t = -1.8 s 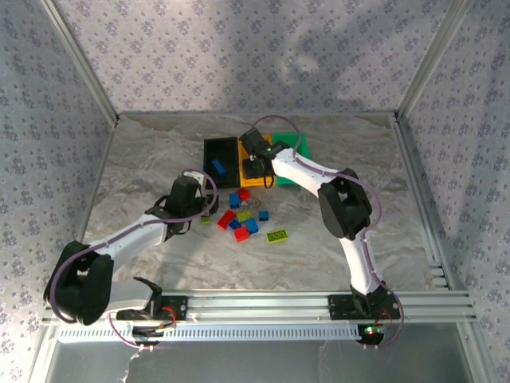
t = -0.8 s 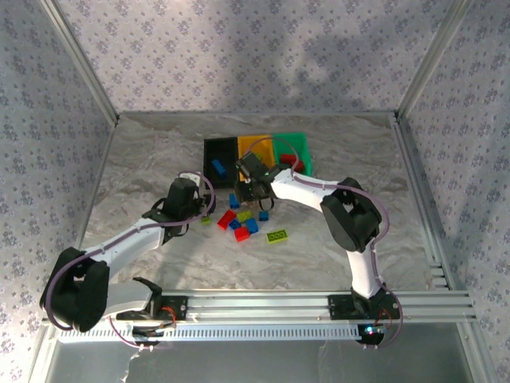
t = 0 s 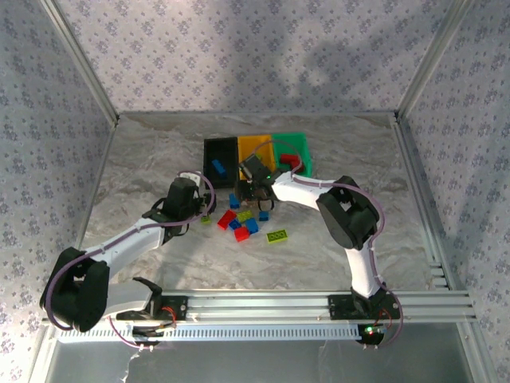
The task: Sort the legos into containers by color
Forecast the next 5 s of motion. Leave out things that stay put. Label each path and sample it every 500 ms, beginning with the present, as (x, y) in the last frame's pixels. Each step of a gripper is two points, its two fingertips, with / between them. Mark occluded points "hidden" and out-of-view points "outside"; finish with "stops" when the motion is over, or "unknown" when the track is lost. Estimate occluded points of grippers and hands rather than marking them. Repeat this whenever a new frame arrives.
robot's left gripper: (194, 196)/(211, 197) (194, 196)/(211, 197) (195, 196)/(212, 197) (195, 196)/(212, 197) (196, 196)/(212, 197) (196, 196)/(212, 197) (195, 196)/(212, 198) (195, 196)/(212, 198) (200, 199)/(217, 201) (205, 199)/(222, 199) (220, 199)/(237, 200)
robot's right gripper: (240, 193)/(254, 193) (236, 194)/(249, 193) (242, 195)/(249, 194) (251, 199)/(258, 198) (269, 173)/(276, 173) (290, 163)/(297, 165) (282, 161)/(293, 163) (284, 168)/(296, 170) (288, 198)/(301, 198) (291, 201)/(304, 200) (297, 203)/(310, 202)

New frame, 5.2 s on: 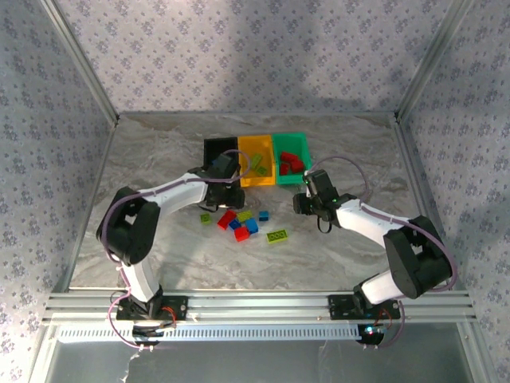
robot's left gripper: (220, 202)/(238, 203) (222, 202)/(236, 204) (222, 202)/(230, 203) (217, 185)/(225, 187) (216, 170)/(226, 172) (215, 168)/(232, 170) (205, 184)/(222, 186) (198, 190)/(216, 192) (195, 193)/(213, 195) (192, 197)/(209, 199) (190, 199)/(206, 199)
robot's right gripper: (298, 202)/(311, 201) (296, 202)/(309, 201) (296, 203)/(309, 201) (295, 203)/(308, 202) (292, 205)/(305, 203) (289, 206)/(303, 204) (262, 217)/(274, 212) (258, 217)/(271, 212) (255, 216)/(267, 212) (261, 216)/(268, 214) (257, 209)/(264, 207)

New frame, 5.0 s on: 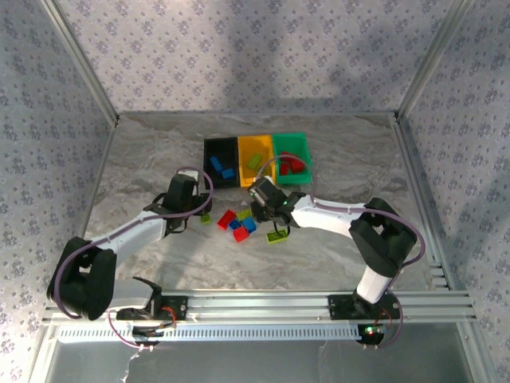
robot's right gripper: (257, 209)/(265, 207) (235, 186)/(243, 184) (220, 159)/(228, 157) (214, 154)/(226, 151) (225, 181)/(238, 176) (238, 204)/(251, 200) (240, 212)/(253, 208) (244, 213)/(256, 210) (258, 209)/(271, 206) (253, 211)/(267, 208) (253, 209)/(267, 206)

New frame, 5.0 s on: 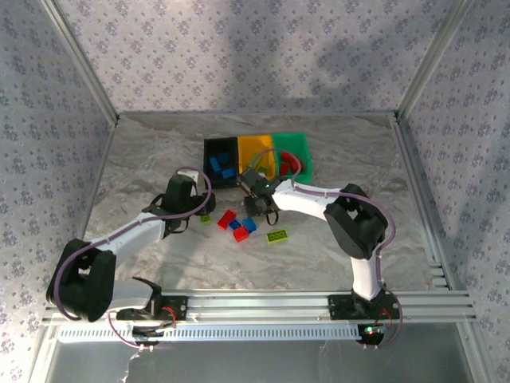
robot's left gripper: (195, 199)/(211, 198) (195, 200)/(211, 199) (195, 200)/(211, 199) (195, 200)/(211, 199) (195, 200)/(211, 199) (195, 200)/(211, 199) (197, 209)/(213, 209) (194, 224)/(210, 222) (199, 220)/(213, 218) (201, 221)/(210, 220) (208, 209)/(216, 209)
robot's right gripper: (253, 209)/(267, 206) (256, 212)/(268, 209) (258, 205)/(270, 202) (252, 162)/(264, 161) (249, 162)/(263, 160) (248, 165)/(268, 162) (263, 181)/(284, 177) (284, 192)/(305, 187) (296, 198)/(317, 193) stops

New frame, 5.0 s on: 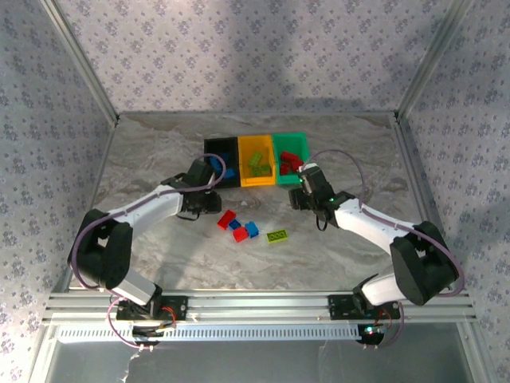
long lime green brick: (277, 236) (277, 236) (277, 236) (277, 236) (277, 236) (277, 236) (277, 236) hidden hidden (268, 239) (266, 240)
robot's left gripper: (209, 207)/(217, 207) (238, 166)/(246, 167) (244, 146)/(253, 149) (242, 144)/(252, 148) (227, 167)/(239, 172) (208, 194)/(220, 198) stops
robot's right gripper: (296, 195)/(317, 190) (291, 198)/(312, 192) (290, 201)/(310, 194) (288, 200)/(308, 194) (284, 199)/(304, 192) (281, 199)/(301, 194) (279, 217)/(300, 213) (272, 233)/(294, 229) (262, 235)/(282, 231) (257, 235)/(278, 230) (258, 241)/(277, 236)

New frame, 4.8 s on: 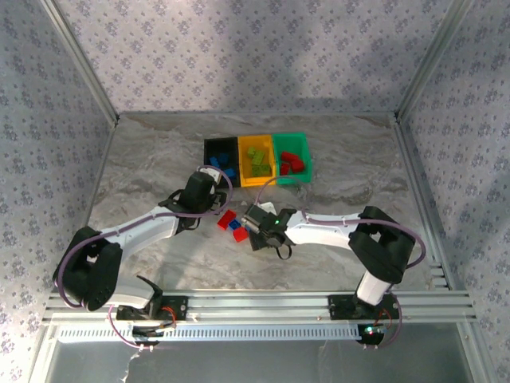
long lime green brick: (266, 240) hidden hidden (255, 166) (255, 163) (254, 162) (252, 163) (251, 164) (251, 164) (251, 164) hidden
long red brick: (226, 219) (226, 219) (226, 219) (226, 219) (226, 219) (226, 219) (226, 219) (226, 219) (226, 219) (227, 218) (233, 209)
robot's left gripper: (209, 193)/(221, 196) (209, 193)/(221, 196) (208, 193)/(221, 196) (207, 193)/(220, 196) (208, 194)/(221, 196) (206, 193)/(222, 196) (209, 196)/(224, 199) (213, 201)/(228, 205) (225, 210)/(240, 215) (222, 212)/(234, 218) (223, 214)/(231, 218)
robot's right gripper: (258, 240)/(279, 234) (260, 240)/(276, 235) (253, 203)/(269, 199) (246, 157)/(262, 156) (247, 157)/(265, 155) (248, 163)/(267, 160) (260, 185)/(281, 181) (297, 199)/(319, 198) (304, 206)/(325, 206) stops

